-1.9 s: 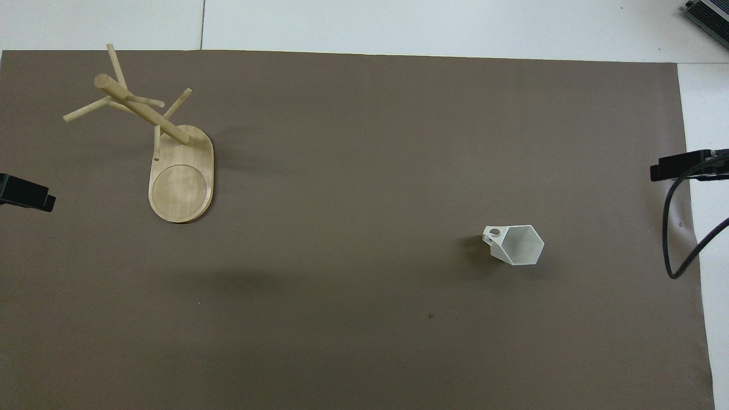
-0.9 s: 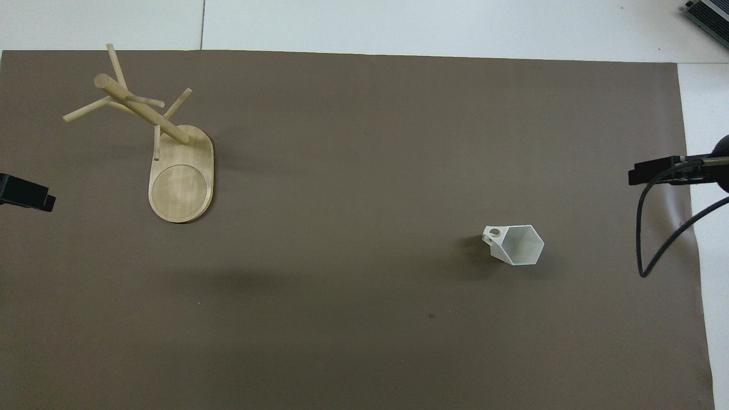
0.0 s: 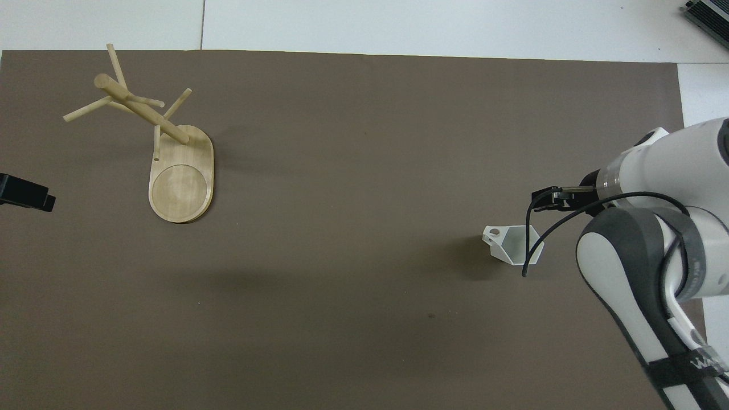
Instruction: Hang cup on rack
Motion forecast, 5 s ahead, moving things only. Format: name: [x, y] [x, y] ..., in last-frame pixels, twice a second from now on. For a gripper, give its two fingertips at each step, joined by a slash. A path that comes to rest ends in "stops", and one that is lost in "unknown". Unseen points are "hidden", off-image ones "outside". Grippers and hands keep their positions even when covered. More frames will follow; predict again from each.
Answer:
white hexagonal cup: [514, 245] [514, 245] [514, 245] [514, 245] [514, 245] [514, 245] [513, 245] [513, 242] [515, 228] [532, 192] [502, 180]
robot's left gripper: [45, 203]/outside [45, 203]/outside [45, 203]/outside [45, 203]/outside [45, 203]/outside [51, 205]/outside [54, 212]/outside [66, 210]/[5, 200] [79, 209]/[25, 195] [89, 214]/[47, 187] [111, 216]/[85, 174]
robot's right gripper: [584, 208]/[536, 206] [576, 235]/[530, 230] [575, 256]/[530, 246] [576, 265]/[534, 245] [572, 265]/[532, 241] [566, 267]/[526, 244] [550, 260]/[530, 249] [533, 252]/[532, 251] [537, 237]/[535, 237] [564, 192]/[562, 192] [533, 178]/[532, 178]

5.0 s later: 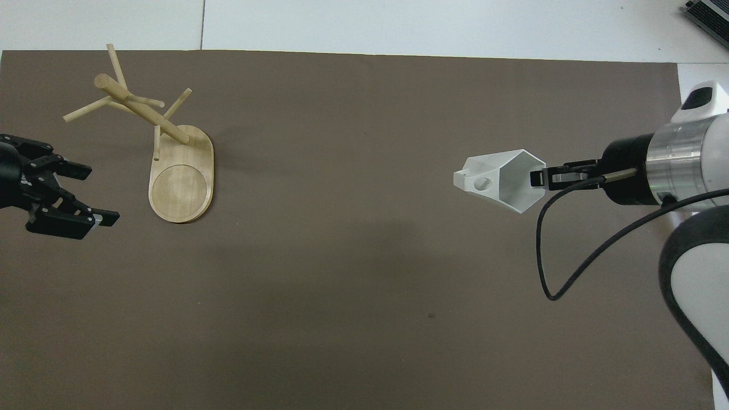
white hexagonal cup: [502, 180] [427, 181] [336, 173] [312, 185] [297, 180] [292, 171] [285, 176] [279, 179] stops
robot's left gripper: [111, 216]/[85, 174] [126, 219]/[108, 169] [158, 213]/[143, 157] [216, 220]/[204, 162] [239, 228]/[232, 173] [243, 213]/[236, 160] [253, 202]/[245, 148] [262, 213]/[259, 159] stops
robot's right gripper: [533, 178]/[532, 178] [462, 184]/[460, 183] [366, 182]/[364, 181] [343, 195]/[342, 195] [328, 188]/[326, 187] [324, 178]/[322, 178] [317, 190]/[316, 189] stops

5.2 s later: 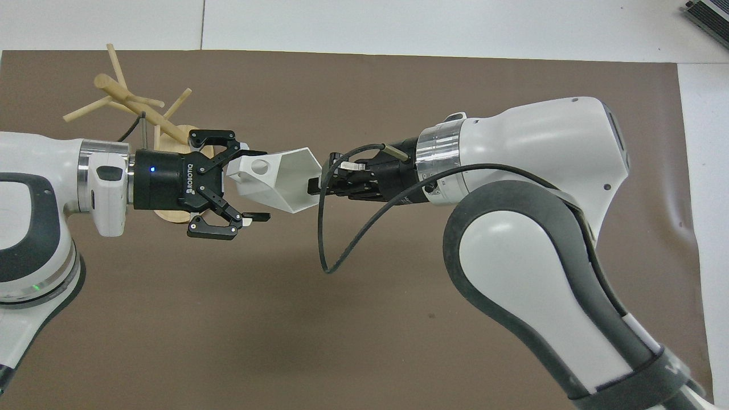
white hexagonal cup: [278, 179] [278, 179] [277, 177] [277, 176] [277, 175] [270, 168] [251, 153] [246, 146] [234, 136] [223, 115] [201, 109]
robot's left gripper: [266, 213]/[263, 157] [267, 207]/[265, 162] [268, 207]/[265, 163] [268, 206]/[265, 163] [267, 207]/[264, 164] [262, 198]/[257, 157] [244, 184]/[232, 148] [244, 176]/[224, 148] [239, 170]/[211, 149] [231, 147]/[201, 128] [210, 136]/[178, 123]
robot's right gripper: [312, 189]/[311, 188] [313, 188]/[311, 188] [318, 190]/[304, 185] [338, 194]/[295, 177] [386, 170]/[338, 162] [514, 132]/[466, 134] [654, 134]/[598, 135] [680, 155]/[618, 161] [681, 164]/[617, 172] [687, 174]/[621, 181] [720, 176]/[654, 180]

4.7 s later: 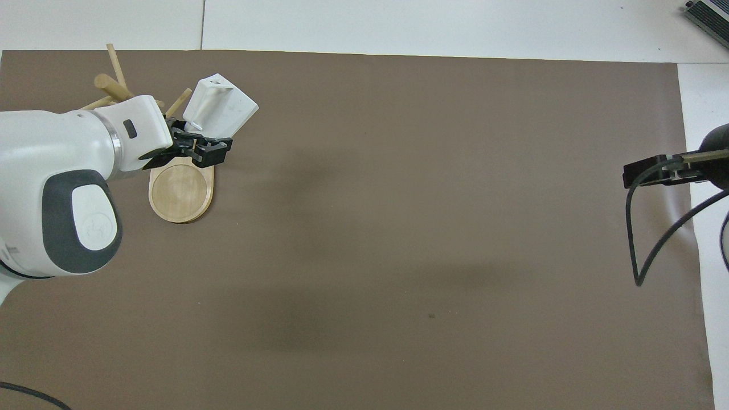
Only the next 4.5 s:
white hexagonal cup: [219, 109] [189, 108] [176, 111] [166, 114] [158, 118] [162, 107] stops
robot's left gripper: [227, 142]/[196, 126] [203, 137]/[171, 128] [190, 140]/[158, 137] [187, 136]/[157, 143] [178, 137]/[149, 146] [182, 136]/[146, 149] [177, 146]/[138, 158] [137, 188]/[81, 187] [102, 164]/[37, 161] [106, 173]/[42, 170]
robot's right gripper: [697, 175]/[631, 180] [724, 176]/[658, 181] outside/[664, 180] outside/[668, 180] outside/[667, 180] [727, 180]/[662, 180] [715, 180]/[653, 179] stops

